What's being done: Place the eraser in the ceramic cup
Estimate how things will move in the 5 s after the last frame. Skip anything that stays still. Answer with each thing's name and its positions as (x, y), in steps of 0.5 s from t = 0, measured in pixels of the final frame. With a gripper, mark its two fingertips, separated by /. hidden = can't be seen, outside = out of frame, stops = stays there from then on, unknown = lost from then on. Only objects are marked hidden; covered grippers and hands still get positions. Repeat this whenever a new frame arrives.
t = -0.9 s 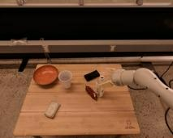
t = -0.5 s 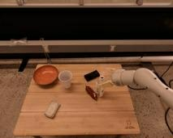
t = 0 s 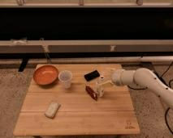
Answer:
robot's right gripper: (97, 85)/(104, 69) (97, 85)/(104, 69) (97, 85)/(104, 69) (97, 84)/(104, 68) (90, 79)/(93, 62) (87, 74)/(88, 57) (89, 70)/(87, 55) (90, 75)/(87, 60) (93, 76)/(89, 63) (95, 77)/(90, 66) (96, 80)/(91, 69)

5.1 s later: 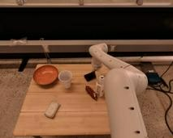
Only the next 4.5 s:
black eraser: (92, 76) (92, 76) (91, 75) (85, 72) (81, 70) (78, 69) (75, 68) (73, 69) (70, 70) (68, 71)
robot's right gripper: (96, 80)/(91, 69) (96, 79)/(92, 72) (93, 75)/(93, 74) (88, 70)/(88, 69) (82, 68)/(82, 67) (81, 65)/(80, 64) (78, 66)/(77, 65) (75, 67)/(74, 67) (75, 69)/(69, 64) (77, 72)/(64, 62)

